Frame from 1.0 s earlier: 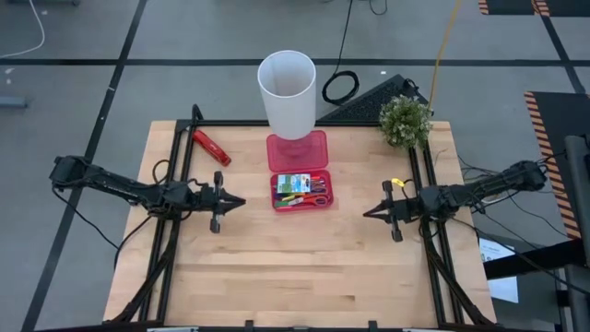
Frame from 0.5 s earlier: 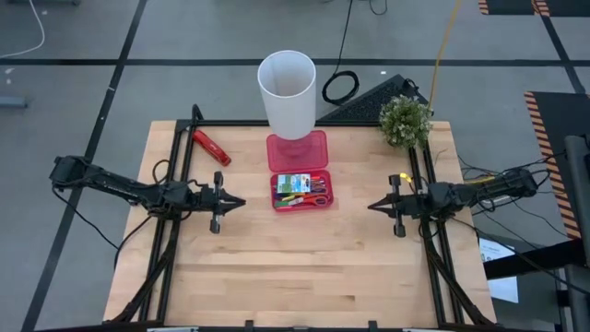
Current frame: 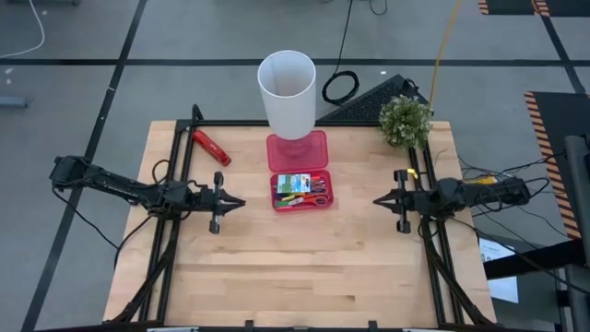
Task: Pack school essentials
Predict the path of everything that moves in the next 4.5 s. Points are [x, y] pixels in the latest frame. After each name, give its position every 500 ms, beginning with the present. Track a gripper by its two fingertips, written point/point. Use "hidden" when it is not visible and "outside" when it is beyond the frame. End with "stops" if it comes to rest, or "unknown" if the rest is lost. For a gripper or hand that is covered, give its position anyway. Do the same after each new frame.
robot's left gripper: [246, 204]/[246, 206] [246, 207]/[245, 209] [246, 207]/[245, 209] [242, 198]/[242, 200] [236, 197]/[236, 197] [233, 192]/[233, 192] stops

